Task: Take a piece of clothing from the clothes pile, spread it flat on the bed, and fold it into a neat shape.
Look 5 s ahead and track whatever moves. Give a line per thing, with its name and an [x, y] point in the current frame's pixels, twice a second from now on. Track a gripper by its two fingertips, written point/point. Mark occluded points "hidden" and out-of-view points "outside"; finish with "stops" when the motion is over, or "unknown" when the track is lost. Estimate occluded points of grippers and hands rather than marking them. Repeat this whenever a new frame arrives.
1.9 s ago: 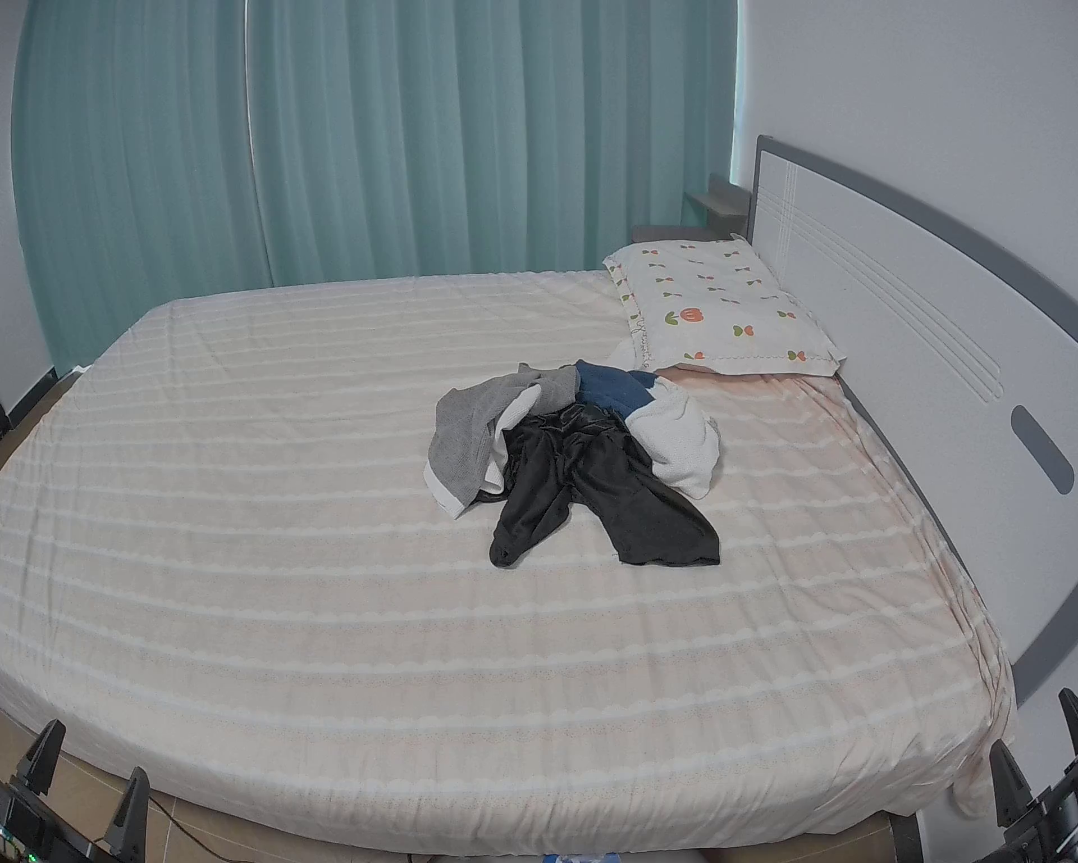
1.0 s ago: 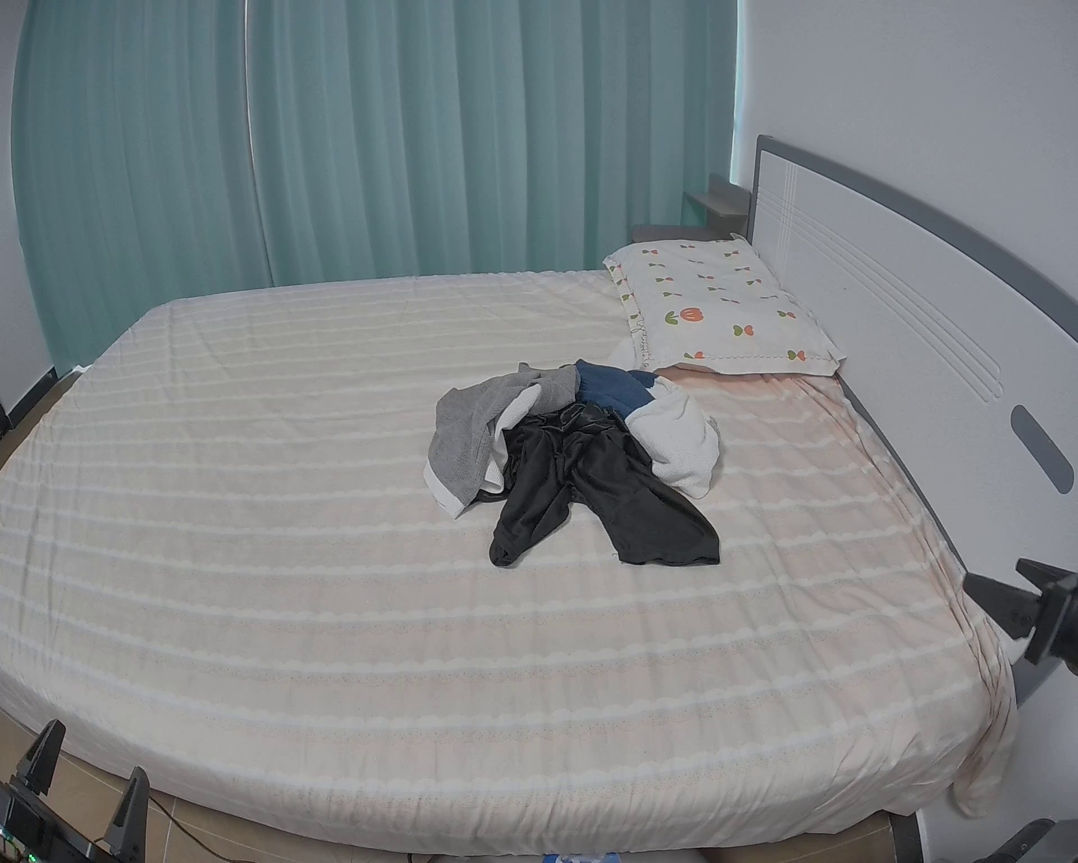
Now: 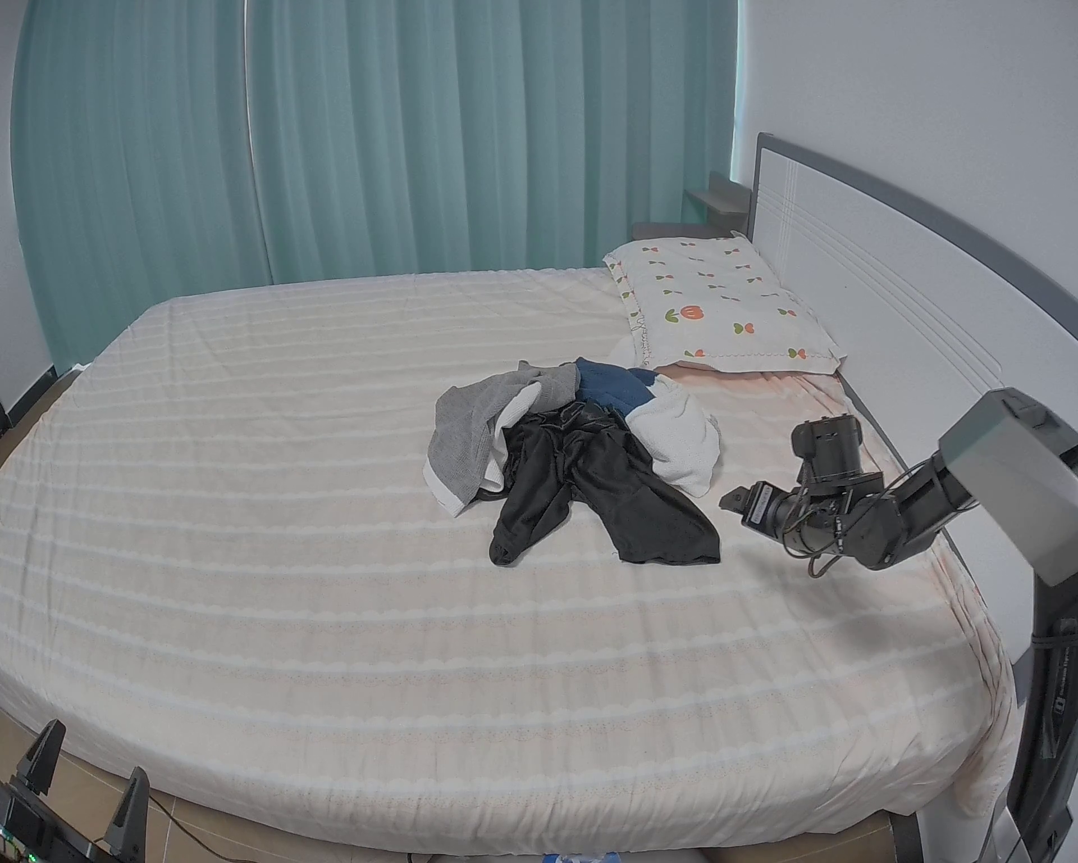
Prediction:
black T-shirt: [598, 494] [598, 494] [598, 496] [601, 504] [603, 512] [606, 522] [614, 537] [619, 546] stops
robot's left gripper: [61, 723]/[139, 769] [61, 723]/[139, 769] [61, 723]/[139, 769] [61, 723]/[139, 769] [61, 723]/[139, 769] [61, 723]/[139, 769] [61, 723]/[140, 770] [25, 691]/[96, 739] [57, 620]/[134, 671] [221, 581]/[308, 623] [415, 600]/[508, 646]
robot's right gripper: [727, 498]/[787, 528] [677, 517]/[736, 544] [663, 521]/[721, 547] [668, 528]/[683, 534] [685, 546]/[688, 548] [713, 572]/[716, 574] [728, 614]/[731, 616] [732, 616]/[735, 618] [732, 599]/[735, 602] [734, 584]/[737, 586] [716, 532]/[720, 533]

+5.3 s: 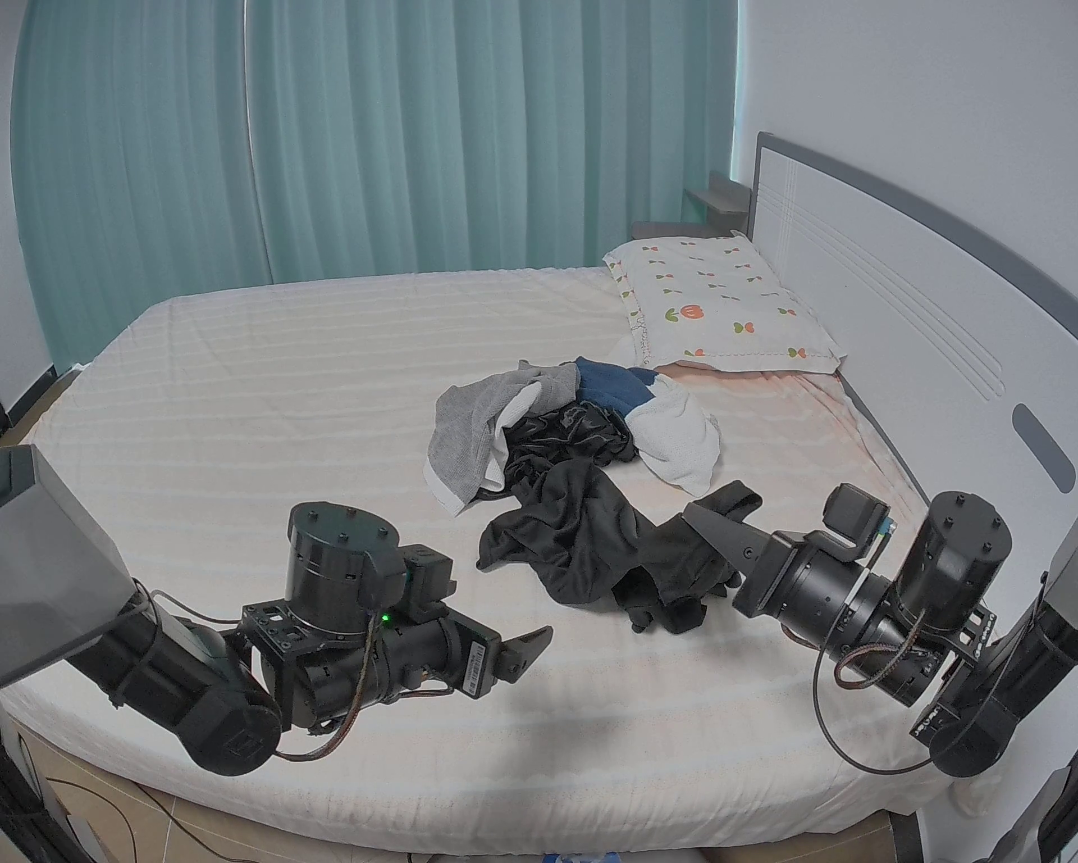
black T-shirt: [613, 546] [617, 543] [628, 538] [649, 520] [659, 517] [646, 544] [632, 569] [609, 590] [591, 602] [581, 600] [580, 598]
robot's left gripper: [453, 586]/[546, 630] [497, 569]/[590, 613] [508, 516]/[602, 538] [497, 529]/[580, 534] [474, 546]/[545, 546] [511, 547]/[516, 547] [484, 523]/[490, 522] [438, 511]/[443, 509] [422, 573]/[427, 570] [423, 587]/[427, 584] [423, 595]/[427, 592]
robot's right gripper: [695, 504]/[699, 504] [655, 461]/[659, 462] [672, 426]/[676, 427] [716, 373]/[719, 374] [731, 364]/[733, 366] [738, 382]/[741, 384] [741, 438]/[744, 440] [754, 464]/[756, 467] [744, 519]/[747, 521] [738, 541]/[741, 543] [740, 550]/[743, 552]

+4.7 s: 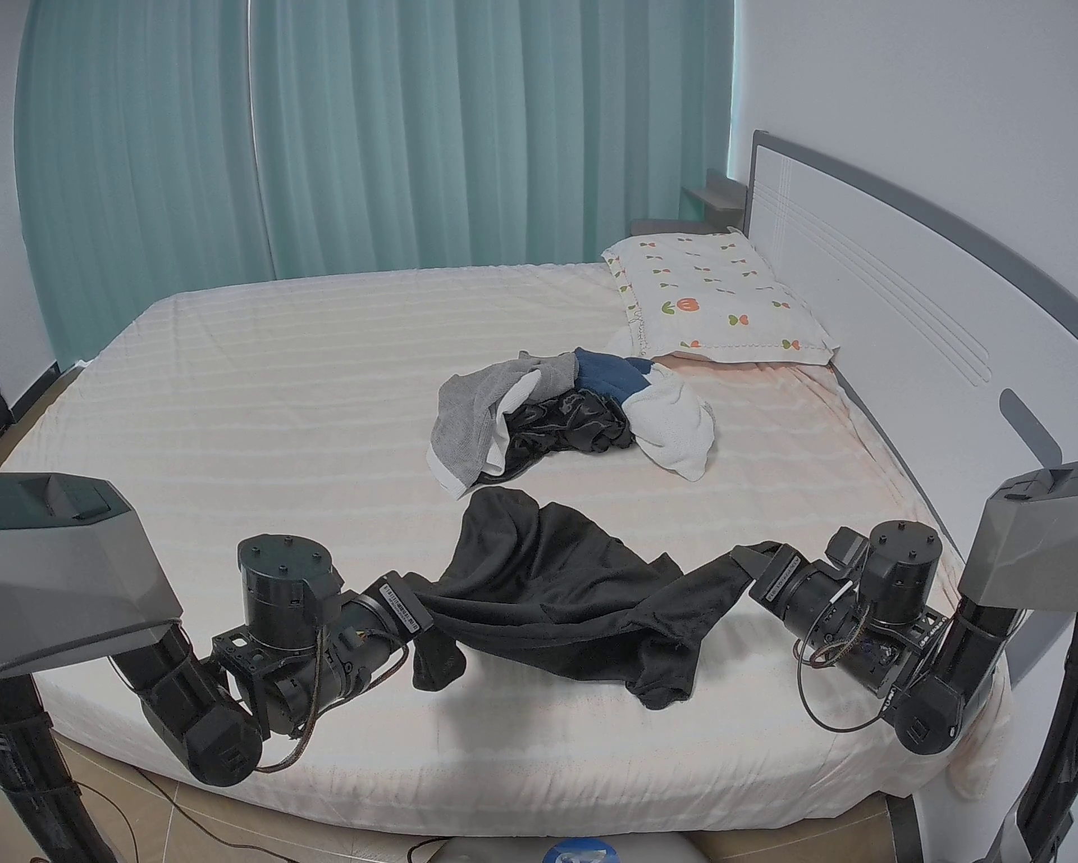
black T-shirt: [578, 598] [581, 598] [584, 602] [581, 590] [588, 590] [608, 600] [625, 605] [621, 617] [624, 623] [627, 627] [630, 634]
robot's left gripper: [423, 591]/[427, 588] [424, 597]/[428, 594] [433, 604]/[437, 601] [439, 612]/[444, 609] [437, 610]/[441, 607] [437, 608]/[441, 605] [432, 592]/[436, 589] [403, 593]/[407, 589] [396, 598]/[400, 595] [397, 601]/[401, 598] [401, 609]/[405, 606]
robot's right gripper: [740, 545]/[743, 548] [743, 548]/[746, 550] [739, 548]/[742, 551] [738, 549]/[741, 551] [738, 548]/[741, 551] [745, 540]/[748, 543] [741, 518]/[744, 521] [739, 509]/[743, 511] [742, 501]/[745, 504] [743, 505]/[746, 508] [745, 515]/[748, 517]

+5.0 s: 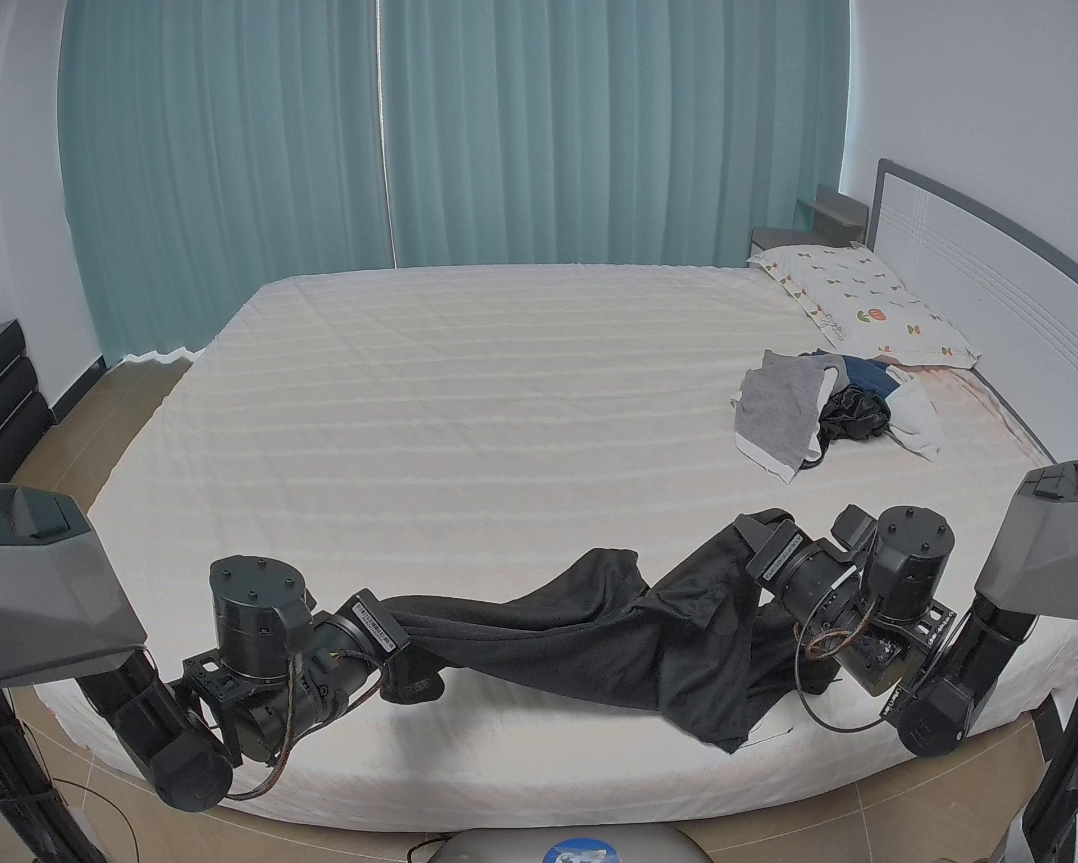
black T-shirt: [630, 634] [623, 619] [630, 586] [634, 500] [619, 426] [601, 464] [586, 534] [575, 586] [566, 612] [564, 615] [554, 608]
robot's left gripper: [401, 609]/[405, 606] [402, 612]/[406, 608] [392, 587]/[396, 584] [365, 465]/[370, 460] [349, 307]/[353, 300] [391, 342]/[394, 337] [424, 407]/[427, 403] [434, 458]/[439, 453] [397, 512]/[447, 465] [362, 523]/[415, 483] [356, 512]/[412, 468]
robot's right gripper: [745, 515]/[748, 517] [748, 517]/[751, 519] [786, 462]/[789, 465] [855, 310]/[857, 315] [913, 113]/[915, 119] [850, 175]/[853, 179] [795, 272]/[798, 276] [753, 365]/[758, 369] [719, 433]/[775, 456] [738, 481]/[794, 501] [743, 529]/[795, 555]

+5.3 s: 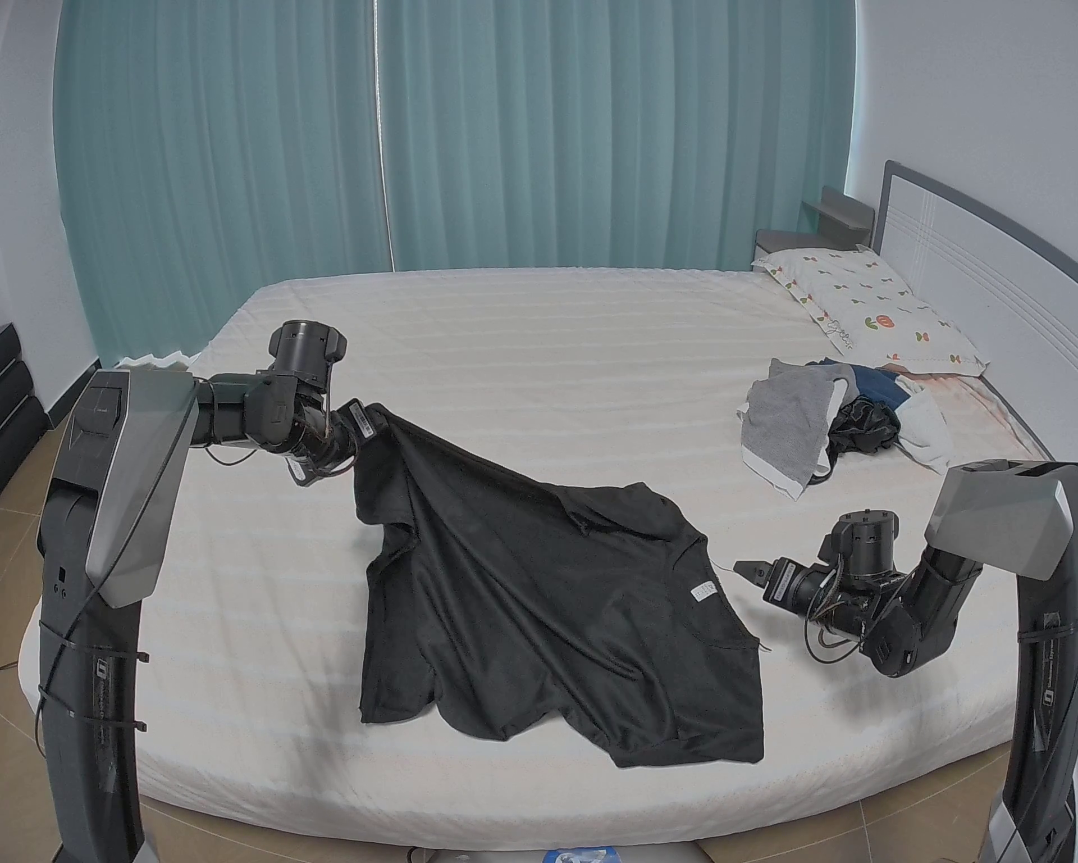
black T-shirt: [547, 603] [546, 611] [552, 617] [576, 615] [583, 619] [586, 619] [586, 619] [586, 595] [584, 585] stops
robot's left gripper: [328, 473]/[387, 433] [328, 502]/[391, 473] [337, 539]/[400, 506] [325, 525]/[380, 479] [322, 513]/[375, 465] [327, 566]/[379, 515] [345, 632]/[399, 578] [364, 655]/[415, 601] [369, 677]/[424, 629] [368, 682]/[425, 639] [384, 668]/[387, 665]
robot's right gripper: [740, 560]/[792, 584] [713, 622]/[765, 639] [768, 625]/[771, 626] [818, 599]/[820, 601] [825, 598]/[827, 600] [838, 590]/[842, 592] [817, 585]/[857, 617] [789, 631]/[831, 668] [783, 632]/[826, 669] [779, 635]/[823, 671] [760, 649]/[807, 681]

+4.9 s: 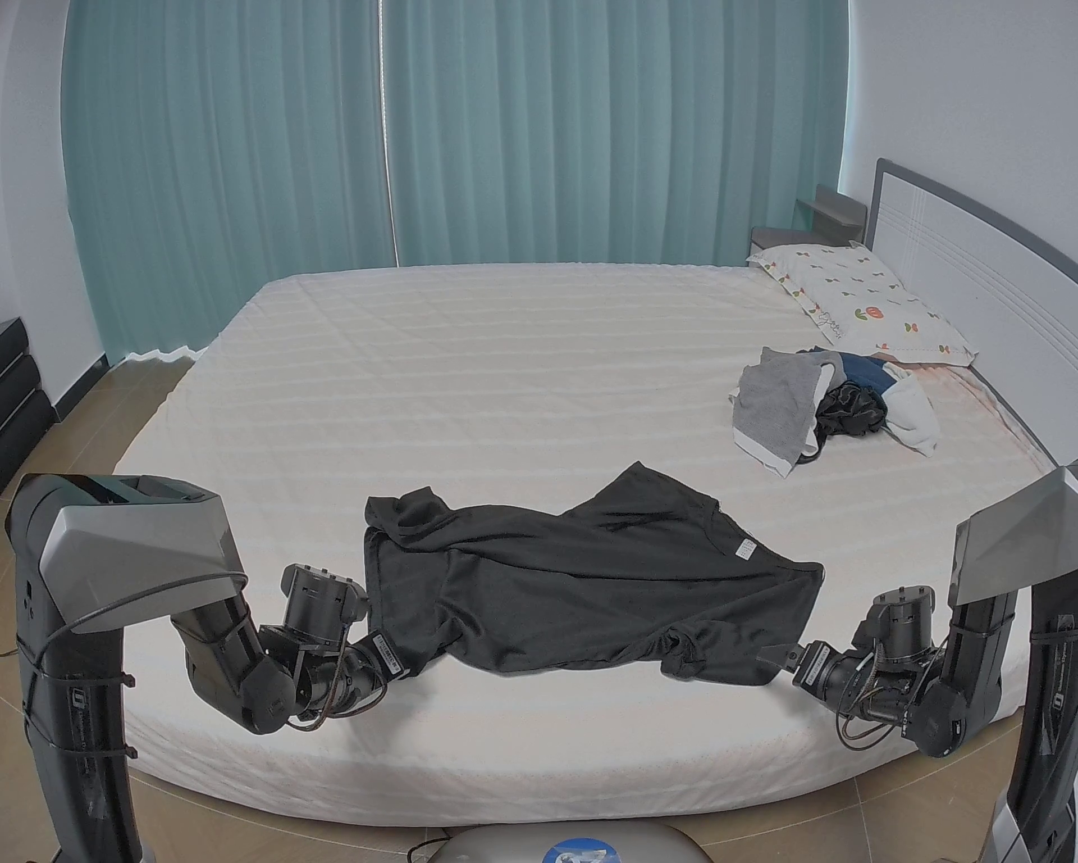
robot's left gripper: [387, 667]/[394, 663] [356, 667]/[360, 664] [331, 660]/[334, 657] [327, 658]/[329, 655] [321, 662]/[324, 659] [320, 656]/[323, 653] [317, 637]/[320, 634] [312, 640]/[314, 637] [311, 642]/[313, 639] [311, 644]/[313, 641] [299, 664]/[301, 662]
robot's right gripper: [765, 648]/[812, 681] [760, 638]/[796, 664] [814, 603]/[816, 605] [782, 611]/[820, 646] [770, 626]/[798, 649] [786, 579]/[789, 581] [778, 533]/[783, 538] [762, 521]/[795, 560] [734, 568]/[774, 601] [752, 602]/[755, 604] [801, 634]/[804, 636]

